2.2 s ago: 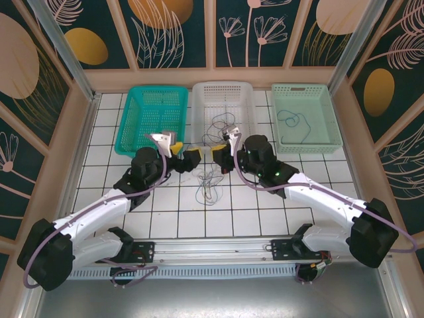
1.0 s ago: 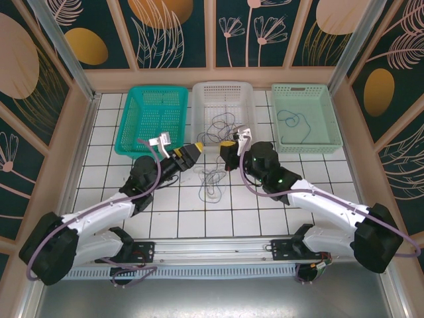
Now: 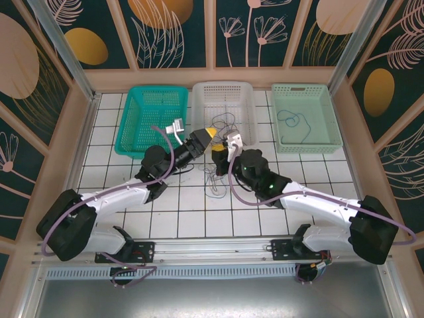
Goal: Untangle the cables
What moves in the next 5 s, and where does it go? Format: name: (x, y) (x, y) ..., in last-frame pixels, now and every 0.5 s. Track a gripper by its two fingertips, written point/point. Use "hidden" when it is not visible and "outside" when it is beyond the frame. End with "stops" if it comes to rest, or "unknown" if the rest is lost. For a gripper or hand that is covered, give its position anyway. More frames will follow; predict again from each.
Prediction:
purple cable: (215, 161) (214, 161) (213, 161) (211, 160) (209, 153) (198, 141) (185, 119) (175, 89) (179, 82) (183, 76) (203, 58)
robot's left gripper: (212, 136)/(215, 131) (215, 135)/(216, 134) (217, 131)/(217, 131) (217, 127)/(217, 127) (210, 108)/(210, 108) (197, 88)/(197, 88) (171, 68)/(171, 68) (139, 16)/(139, 16) outside outside outside
robot's right gripper: (213, 148)/(213, 148) (212, 151)/(212, 151) (205, 160)/(215, 154) (203, 160)/(212, 156) (205, 165)/(211, 162) (210, 170)/(217, 166) (215, 178)/(222, 175) (223, 186)/(228, 183) (229, 188)/(235, 186) (231, 179)/(239, 176) (242, 179)/(251, 178)

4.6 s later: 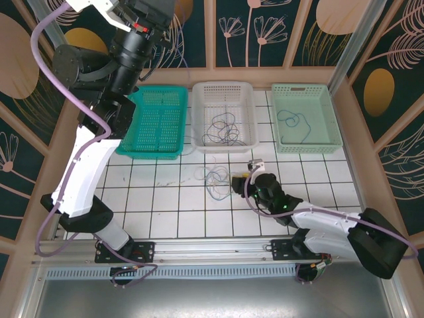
purple cable: (184, 74) (202, 59) (202, 61) (216, 67) (219, 85) (220, 101) (221, 112) (222, 119) (221, 121) stops
robot's left gripper: outside outside outside outside (221, 22)/(221, 22) (221, 52)/(221, 52) (217, 85)/(227, 84) (205, 86)/(226, 86) (195, 99)/(216, 101) (185, 119)/(206, 121) (181, 130)/(201, 131)
robot's right gripper: (234, 177)/(243, 175) (243, 179)/(252, 178) (245, 179)/(254, 178) (248, 179)/(257, 179) (248, 180)/(258, 179) (248, 180)/(258, 180) (248, 181)/(258, 181) (245, 180)/(255, 179) (238, 180)/(248, 178) (226, 183)/(235, 178) (226, 181)/(228, 180)

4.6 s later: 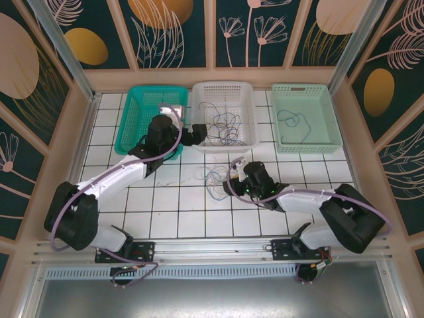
blue cable: (218, 184) (219, 185) (220, 186) (222, 186) (224, 186) (225, 186) (229, 180) (229, 177) (229, 173) (229, 171) (230, 169)
white cable: (223, 181) (225, 180) (227, 179) (228, 178) (229, 176) (231, 173) (231, 163) (233, 159) (235, 155) (236, 152) (236, 148)
white cable: (217, 178) (218, 179) (219, 180) (221, 181) (224, 181) (226, 180) (228, 175) (228, 172) (229, 169) stops
white cable: (207, 175) (210, 176) (212, 178) (215, 179) (218, 181) (221, 180) (225, 177) (225, 174) (225, 172) stops
robot's left gripper: (183, 124)/(204, 125) (180, 131)/(200, 132) (188, 134)/(207, 139) (210, 146)/(220, 157) (222, 163)/(226, 169) (226, 164)/(226, 164) (224, 148)/(224, 148) (224, 139)/(224, 139) (233, 141)/(233, 141) (236, 144)/(236, 144) (232, 140)/(232, 140)
robot's right gripper: (225, 182)/(233, 178) (227, 180)/(227, 180) (229, 169)/(229, 169) (228, 166)/(228, 165) (229, 163)/(229, 162) (230, 163)/(232, 161) (241, 159)/(256, 153) (234, 168)/(245, 161) (219, 169)/(230, 162) (220, 152)/(233, 147) (223, 154)/(234, 148)

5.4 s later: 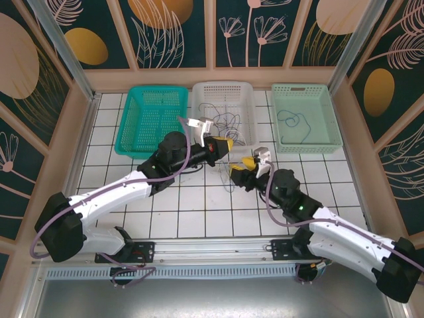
blue cable: (228, 175) (232, 174) (234, 179) (230, 184) (229, 195) stops
white cable: (237, 152) (238, 151) (239, 153) (235, 145) (219, 128) (195, 116) (178, 116) (162, 119) (161, 133) (165, 135) (166, 135)
white cable: (230, 172) (232, 170) (231, 177) (230, 182) (231, 190) stops
white cable: (227, 173) (229, 173) (226, 181) (224, 182) (225, 187) stops
robot's left gripper: (232, 141)/(232, 141) (235, 143)/(235, 143) (238, 146)/(238, 146) (240, 129)/(240, 129) (227, 109)/(227, 109) (195, 89)/(195, 89) (174, 80)/(174, 80) (153, 85)/(153, 85) (155, 107)/(160, 105) (155, 120)/(167, 116) (175, 127)/(188, 126)
robot's right gripper: (231, 165)/(242, 160) (226, 168)/(238, 162) (226, 159)/(239, 154) (222, 169)/(231, 165) (232, 179)/(242, 175) (234, 179)/(245, 175) (235, 179)/(246, 175) (237, 178)/(248, 174) (238, 179)/(249, 175) (241, 181)/(250, 178) (240, 181)/(246, 179)

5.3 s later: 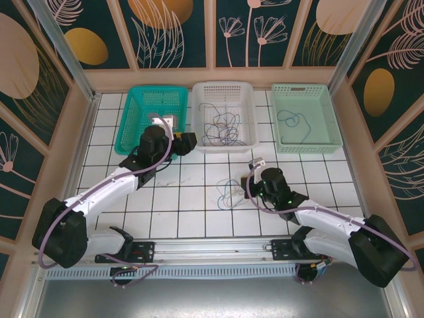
white cable: (233, 191) (234, 186) (234, 183) (234, 182) (235, 182) (234, 180) (232, 178) (230, 175) (229, 173) (231, 169) (228, 168)
white cable: (227, 189) (228, 187) (228, 185) (228, 185) (228, 185) (228, 185) (228, 185) (227, 184) (227, 183) stops
robot's left gripper: (181, 134)/(194, 134) (203, 143)/(213, 145) (222, 158)/(227, 163) (231, 167)/(236, 174) (231, 166)/(236, 175) (231, 165)/(235, 171) (233, 164)/(233, 164) (228, 161)/(228, 161) (228, 159)/(228, 159) (228, 156)/(228, 156) (226, 155)/(226, 155)
robot's right gripper: (242, 178)/(242, 178) (240, 172)/(240, 172) (238, 171)/(238, 171) (238, 171)/(238, 171) (240, 170)/(240, 170) (238, 173)/(238, 173) (238, 173)/(238, 173) (236, 176)/(244, 170) (233, 178)/(242, 171) (237, 172)/(244, 169) (247, 165)/(253, 163)

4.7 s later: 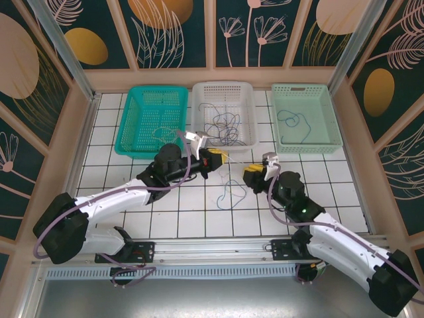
white cable: (232, 167) (225, 168) (225, 166) (225, 162) (221, 148) (203, 132) (179, 119) (162, 114) (161, 127) stops
white cable: (226, 180) (225, 182) (225, 182) (225, 182) (223, 182) (220, 187) stops
robot's left gripper: (226, 154)/(226, 154) (225, 155)/(225, 155) (223, 151)/(223, 151) (222, 145)/(222, 145) (220, 135)/(220, 135) (197, 117)/(197, 117) (166, 102)/(166, 102) (153, 101)/(154, 101) (151, 116)/(166, 109) (167, 120)/(186, 117) (180, 141)/(199, 142)
robot's right gripper: (244, 168)/(249, 166) (245, 166)/(253, 163) (234, 177)/(246, 170) (222, 183)/(234, 175) (215, 175)/(226, 169) (222, 182)/(233, 177) (229, 178)/(241, 173) (232, 178)/(245, 174) (237, 176)/(251, 173) (239, 179)/(251, 177) (238, 181)/(250, 180)

